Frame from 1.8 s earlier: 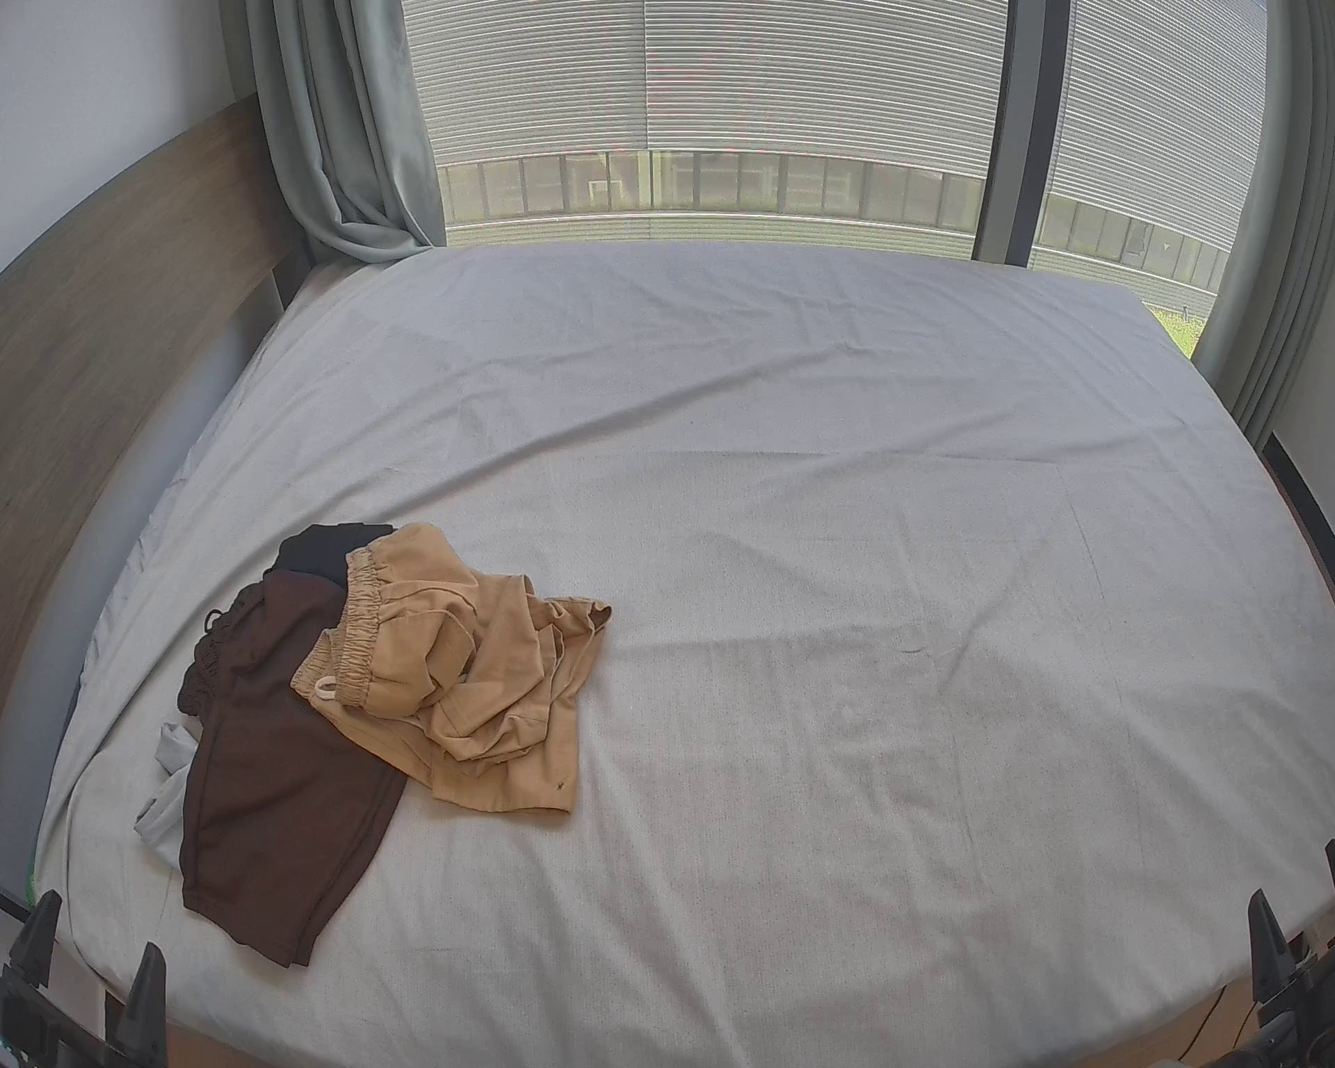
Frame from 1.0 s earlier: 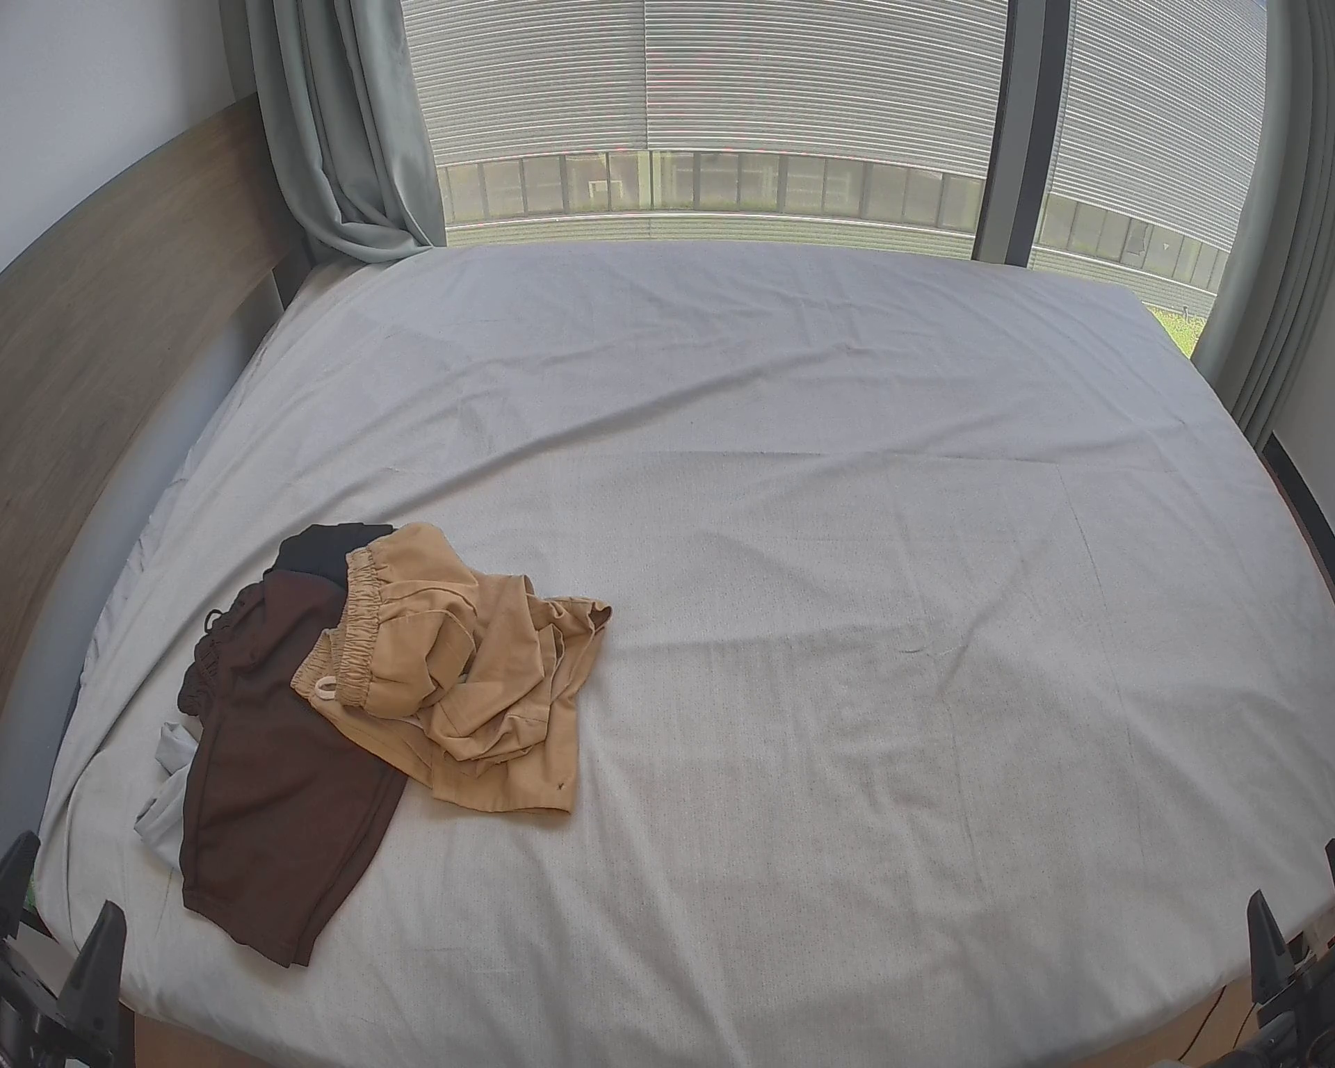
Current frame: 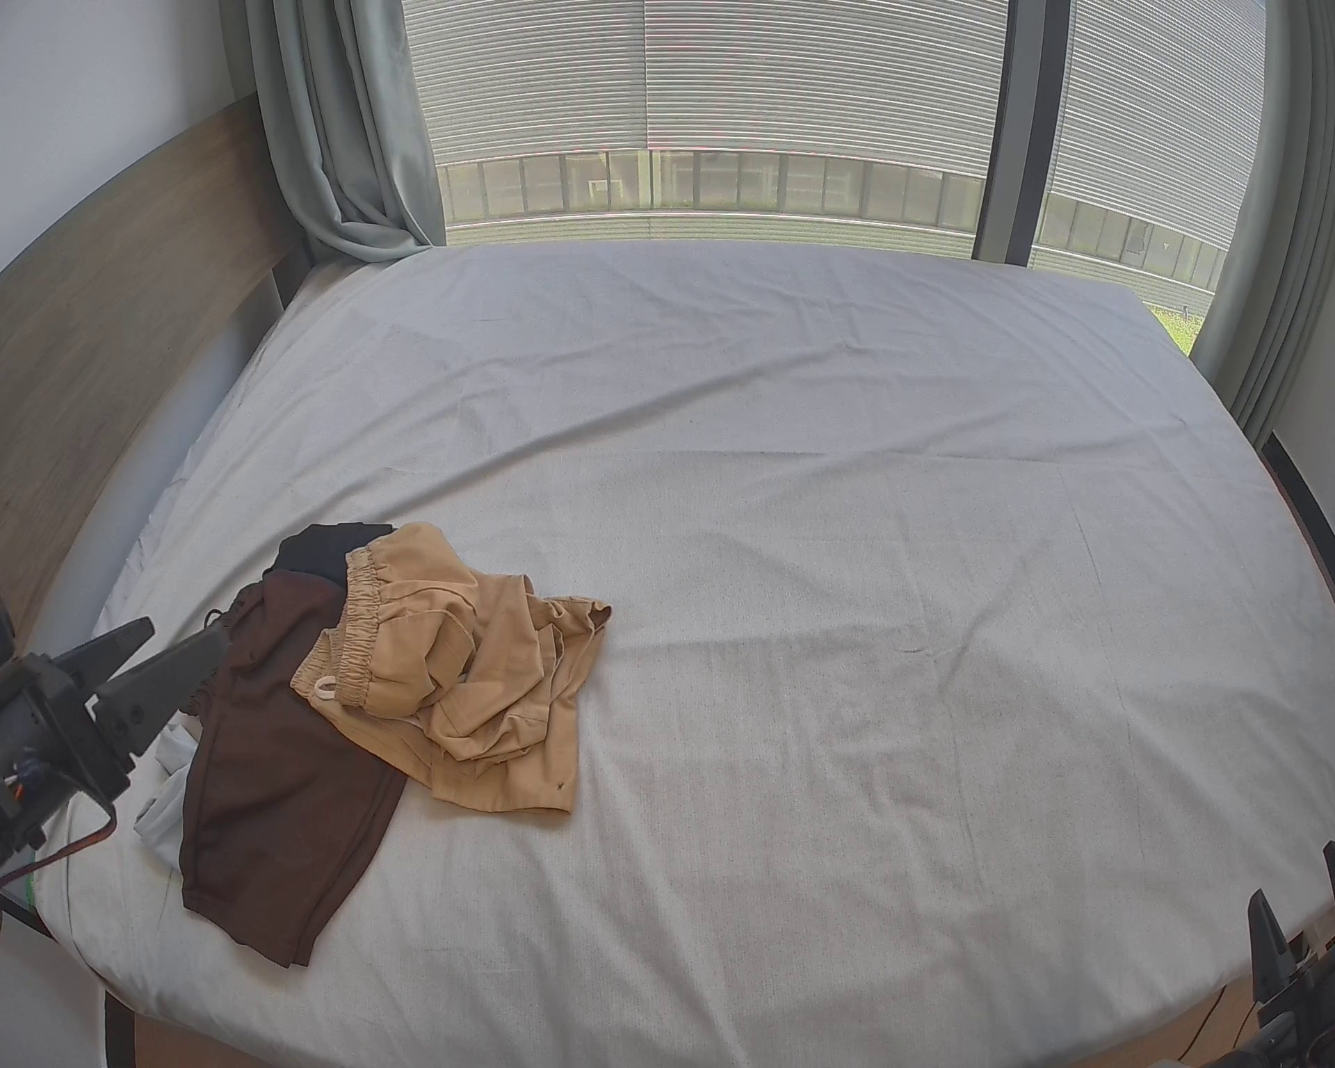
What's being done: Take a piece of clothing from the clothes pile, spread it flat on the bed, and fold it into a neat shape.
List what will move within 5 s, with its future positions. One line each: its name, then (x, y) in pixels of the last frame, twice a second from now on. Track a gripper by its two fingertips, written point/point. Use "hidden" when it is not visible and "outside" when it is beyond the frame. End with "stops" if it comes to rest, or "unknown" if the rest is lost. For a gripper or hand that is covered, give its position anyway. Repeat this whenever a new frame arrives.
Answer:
robot's left gripper: (157, 616)/(224, 625) (196, 520)/(261, 489) (252, 547)/(315, 520) (270, 588)/(322, 562) (299, 613)/(351, 591) (326, 634)/(378, 614) (351, 631)/(400, 611) (375, 631)/(422, 608) (390, 620)/(409, 611) (400, 597)/(402, 595) (418, 547)/(421, 545)

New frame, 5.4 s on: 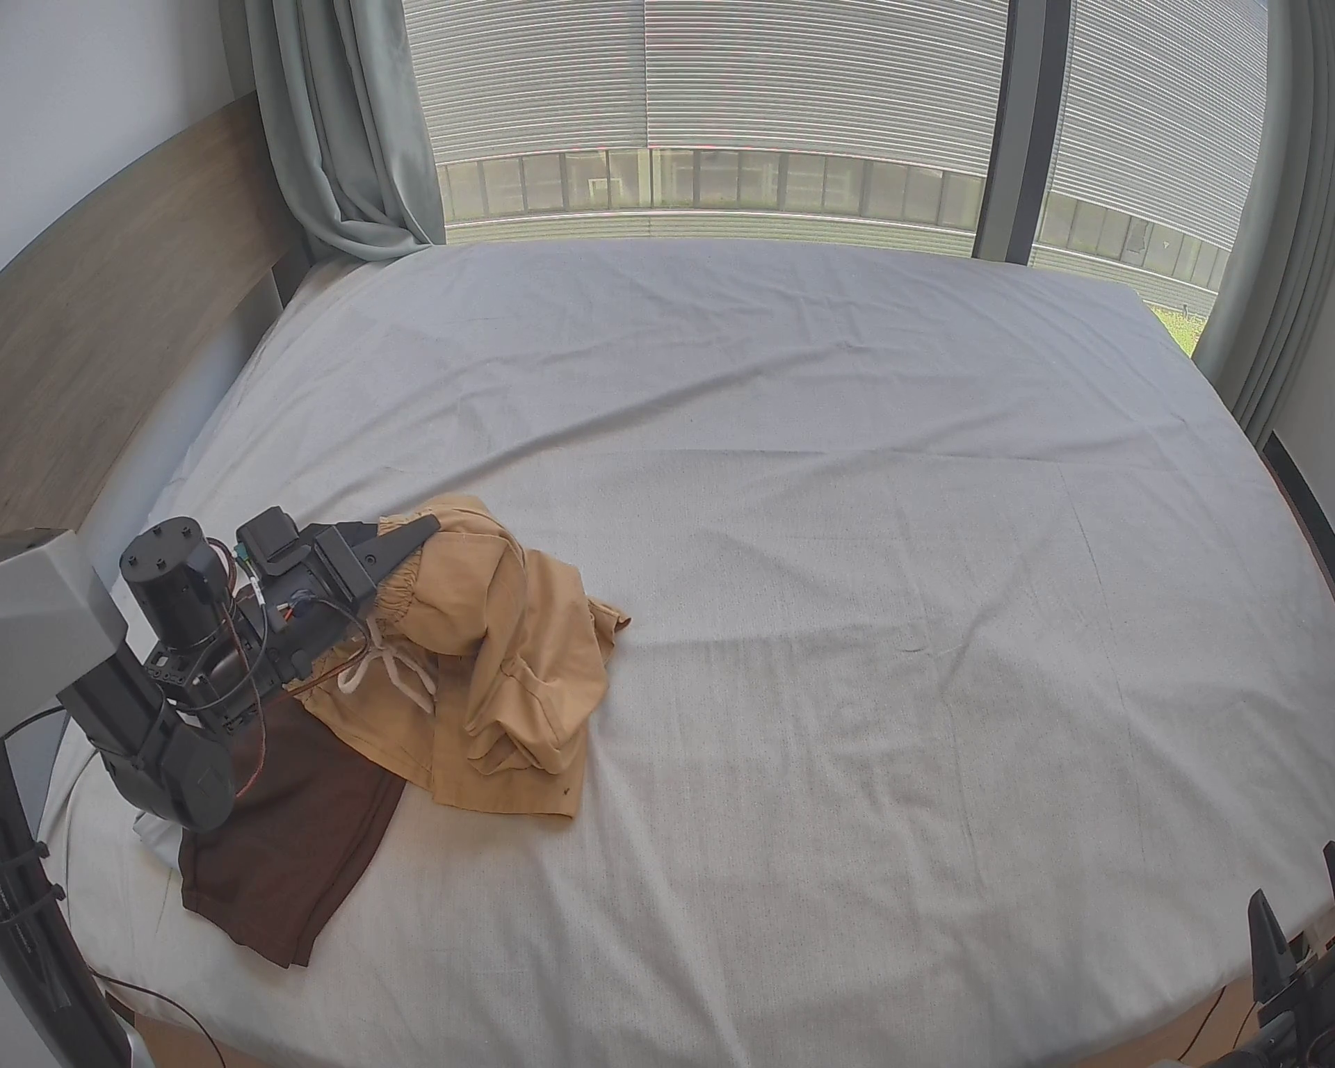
tan drawstring shorts: (467, 661) (483, 660) (517, 648) (558, 635) (608, 618) (670, 616) (732, 638) (795, 661) (873, 663) (854, 655) (780, 721)
robot's left gripper: (433, 524)/(435, 521) (452, 508)/(454, 504) (495, 447)/(495, 441) (539, 411)/(539, 403) (600, 361)/(599, 352) (672, 332)/(670, 323) (769, 322)/(766, 311) (899, 379)/(898, 368) (965, 325)/(963, 312) (881, 265)/(876, 252) (692, 505)/(693, 499)

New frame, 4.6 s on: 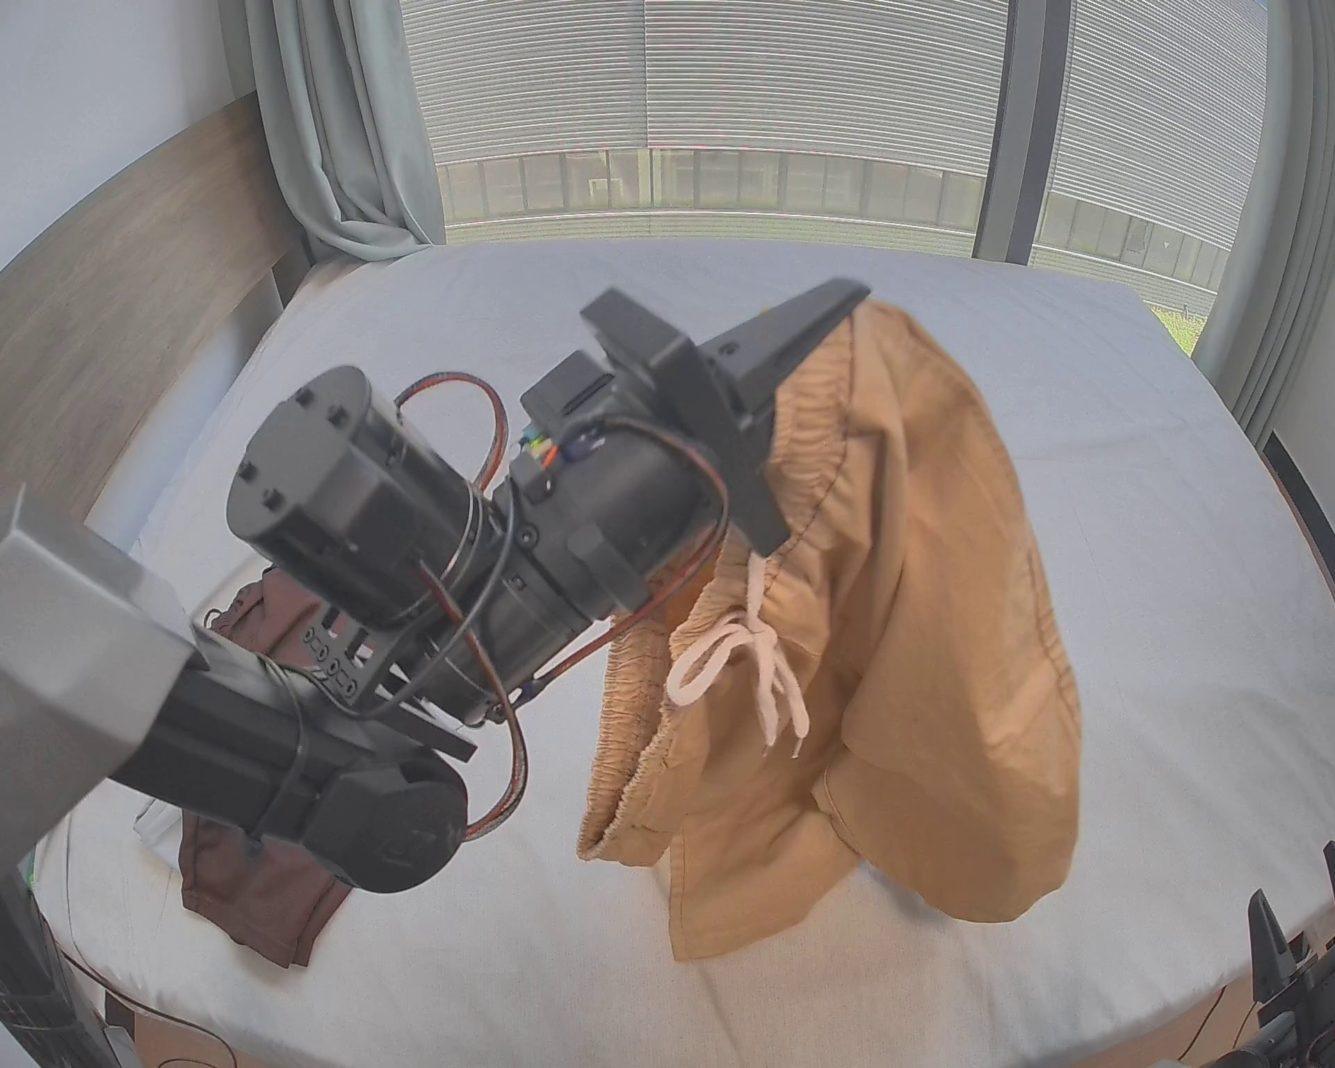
tan drawstring shorts: (845, 653) (763, 738) (732, 757) (728, 770) (724, 780) stops
robot's left gripper: (846, 325)/(843, 314) (669, 531)/(671, 525) (548, 597)/(550, 593) (503, 671)/(507, 669) (486, 698)/(490, 697) (482, 698)/(487, 696) (480, 686)/(484, 684) (479, 676)/(484, 675) stops
robot's right gripper: (1263, 886)/(1331, 841) (1263, 886)/(1331, 841) (1263, 886)/(1331, 841) (1263, 886)/(1331, 841) (1263, 886)/(1331, 841) (1277, 872)/outside outside (1280, 430)/(1297, 473) (1126, 510)/(1170, 543) (1060, 587)/(1113, 615) (1016, 648)/(1068, 671)

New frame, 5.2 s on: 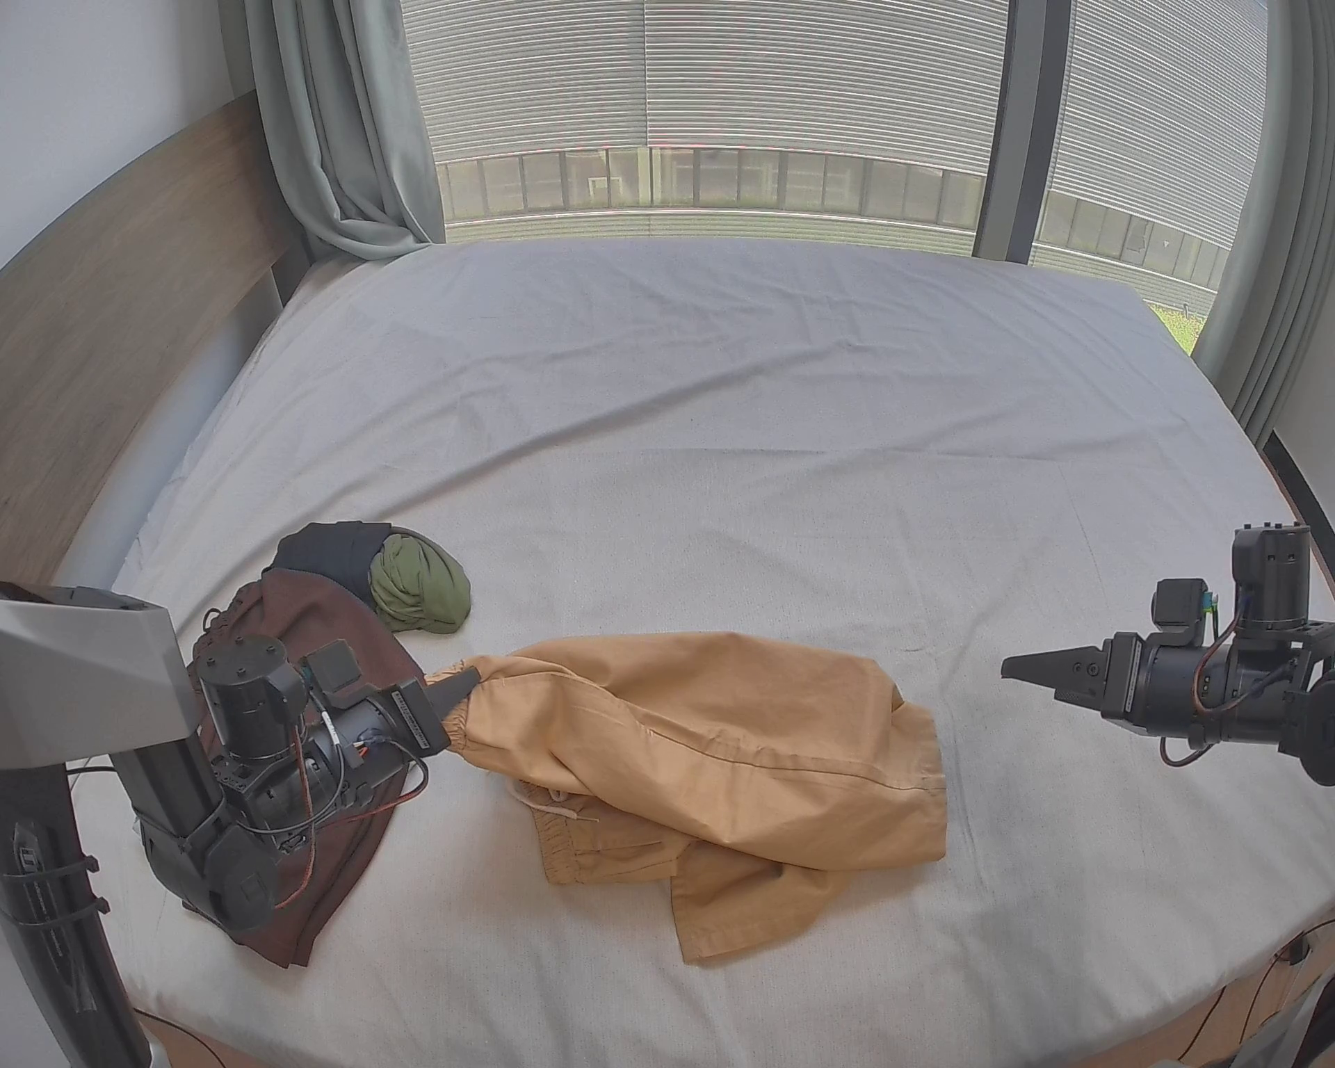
robot's right gripper: (1005, 665)/(1058, 688) (975, 709)/(1027, 731) (941, 739)/(990, 761) (915, 758)/(961, 781) (882, 755)/(920, 781) (884, 770)/(911, 796) (871, 780)/(896, 800) (912, 755)/(913, 756) (963, 763)/(963, 764) (957, 756)/(955, 763) (892, 766)/(907, 771)

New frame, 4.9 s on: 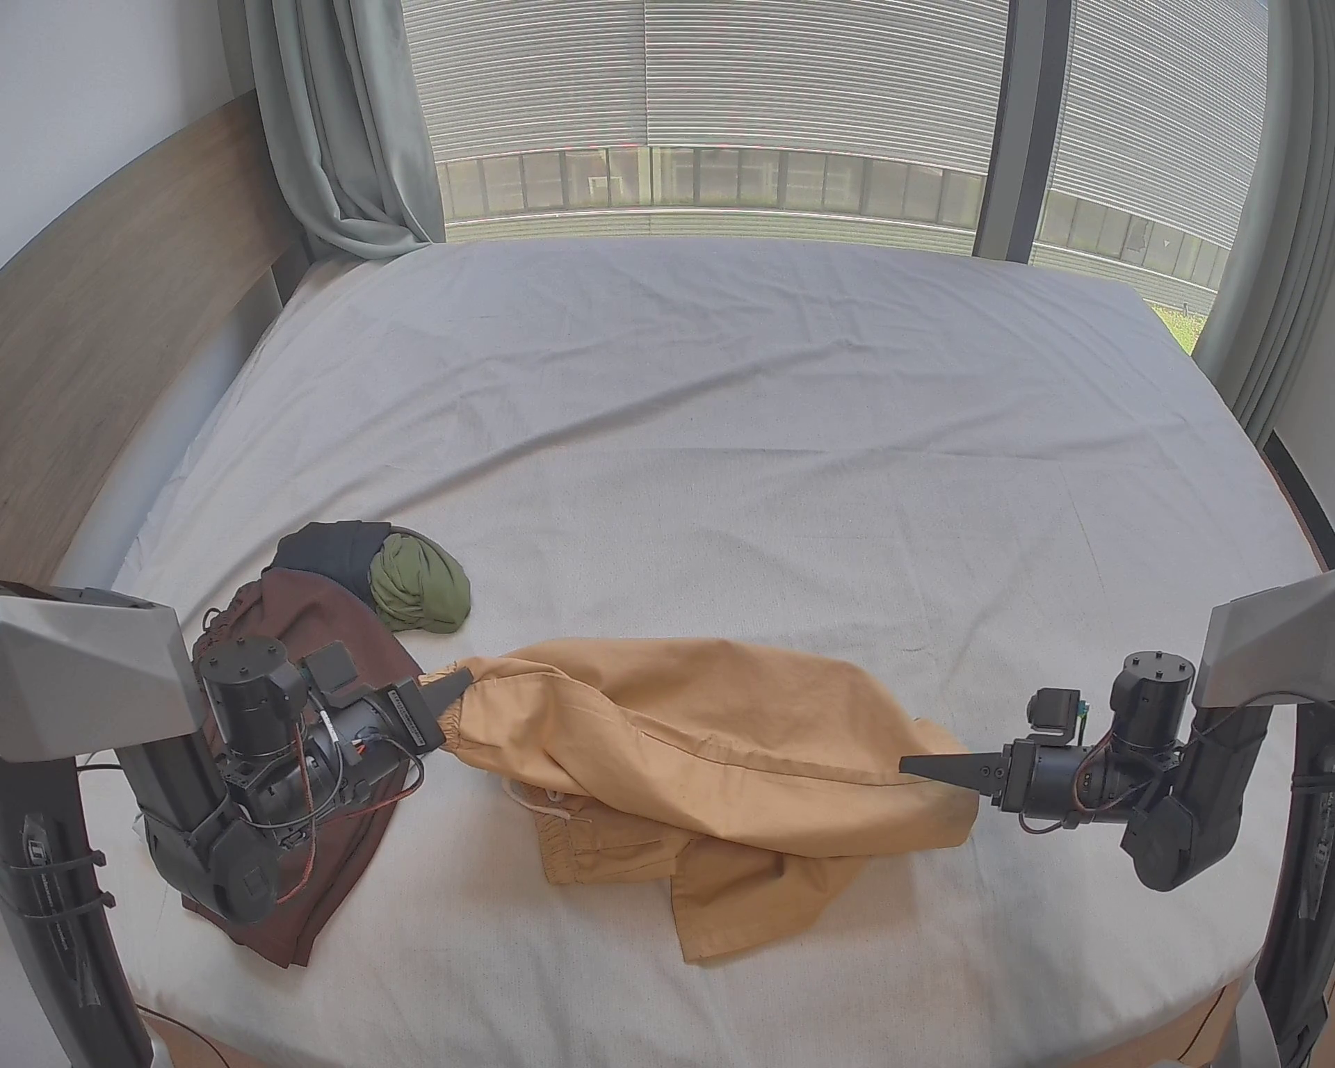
tan drawstring shorts: (718, 778) (718, 778) (718, 778) (718, 766) (723, 736) (728, 718) (727, 708) (730, 695) (730, 686) (730, 677) (729, 671)
robot's left gripper: (463, 674)/(467, 672) (464, 675)/(468, 673) (464, 674)/(468, 672) (467, 642)/(472, 641) (456, 579)/(460, 577) (447, 552)/(452, 551) (440, 534)/(444, 533) (427, 539)/(432, 540) (414, 536)/(418, 536) (404, 531)/(408, 531) (397, 530)/(401, 530)
robot's right gripper: (899, 761)/(913, 767) (886, 772)/(901, 775) (894, 780)/(895, 780) (912, 750)/(912, 749) (971, 639)/(971, 639) (992, 605)/(991, 605) (1004, 570)/(1004, 570) (1025, 519)/(1025, 519) (1042, 500)/(1042, 500) (1060, 487)/(1060, 488) (1062, 490)/(1062, 491)

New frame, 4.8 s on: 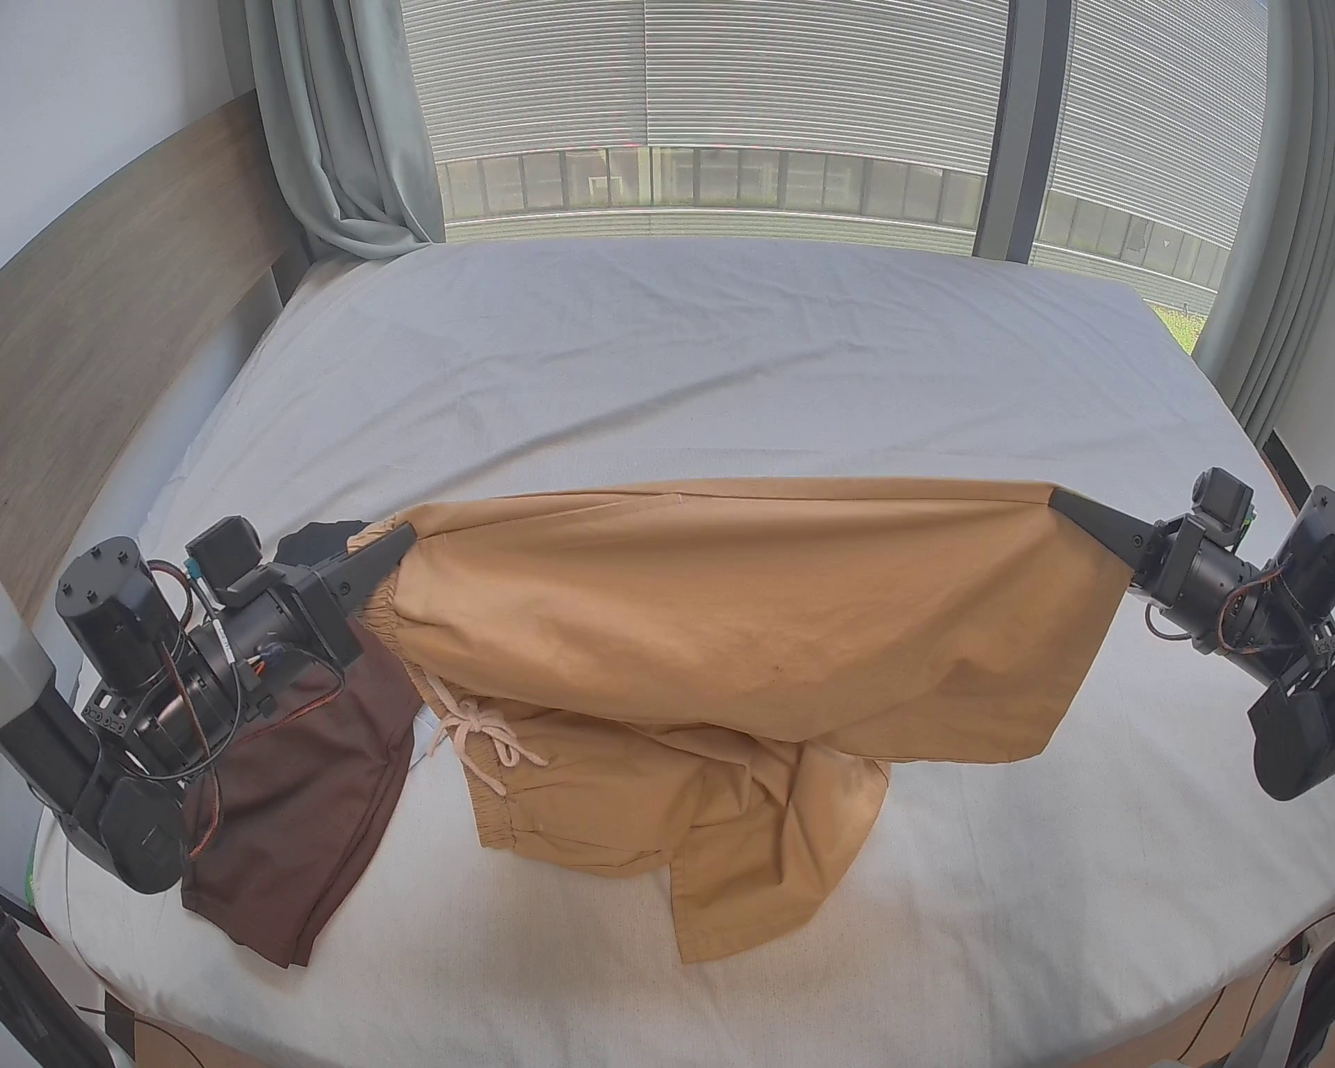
tan drawstring shorts: (730, 672) (729, 670) (723, 665) (714, 658) (710, 658) (707, 662) (703, 666) (694, 678) (685, 694) stops
robot's left gripper: (396, 528)/(400, 528) (398, 531)/(403, 531) (410, 507)/(414, 506) (431, 501)/(435, 500) (449, 492)/(453, 491) (462, 493)/(466, 491) (469, 490)/(473, 489) (464, 498)/(478, 491) (450, 523)/(499, 493) (434, 596)/(486, 561) (408, 663)/(464, 649)
robot's right gripper: (1062, 491)/(1061, 491) (1061, 489)/(1061, 490) (1023, 463)/(1023, 464) (991, 454)/(991, 455) (962, 455)/(963, 457) (949, 464)/(950, 465) (937, 466)/(937, 467) (928, 466)/(932, 473) (925, 469)/(942, 496) (920, 553)/(942, 578) (919, 647)/(947, 661)

